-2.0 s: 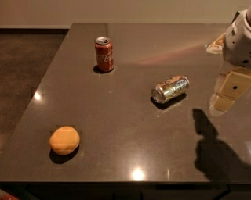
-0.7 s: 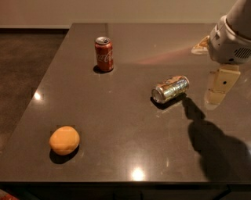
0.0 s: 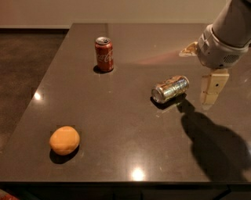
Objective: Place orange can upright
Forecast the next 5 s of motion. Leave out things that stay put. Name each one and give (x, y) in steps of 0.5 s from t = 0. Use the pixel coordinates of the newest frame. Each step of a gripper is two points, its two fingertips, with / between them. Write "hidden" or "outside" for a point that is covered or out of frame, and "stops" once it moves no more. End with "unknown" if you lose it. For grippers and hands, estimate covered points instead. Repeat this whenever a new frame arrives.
orange can: (170, 89) (170, 89) (170, 89) (170, 89) (170, 89) (171, 88) (173, 81) (175, 72) (177, 67) (178, 66) (179, 63)
robot gripper: (180, 55)/(206, 107) (171, 58)/(202, 105) (163, 63)/(199, 105) (157, 68)/(195, 106) (157, 73)/(189, 103) (160, 79)/(181, 99) (163, 75)/(179, 92) (165, 65)/(182, 82) (167, 61)/(185, 77) (168, 60)/(185, 77) (171, 57)/(185, 75)

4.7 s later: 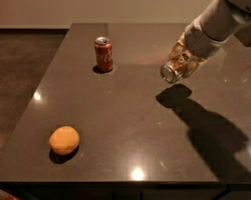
orange can: (178, 66) (180, 62) (182, 59) (182, 59) (184, 57) (184, 52) (185, 46) (193, 45) (199, 48) (193, 49) (183, 50)
robot gripper: (169, 60)/(184, 77) (172, 56)/(185, 74) (175, 50)/(186, 71) (182, 65)/(178, 54) (186, 67)/(176, 47) (186, 63)/(176, 42) (187, 58)/(177, 39) (195, 55)/(184, 38) (202, 54)/(189, 44) (198, 50)/(182, 47) (190, 50)/(172, 50)

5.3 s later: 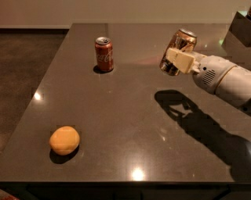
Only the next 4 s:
orange can: (178, 52) (176, 56) (174, 59) (173, 63) (171, 67) (169, 69) (169, 72) (167, 75) (166, 79)
robot gripper: (187, 51)/(167, 53) (186, 55)/(164, 58) (185, 57)/(163, 61) (183, 61)/(161, 66) (181, 63)/(159, 70) (180, 66)/(158, 73) (179, 68)/(158, 76) (179, 70)/(154, 80) (182, 68)/(146, 86)

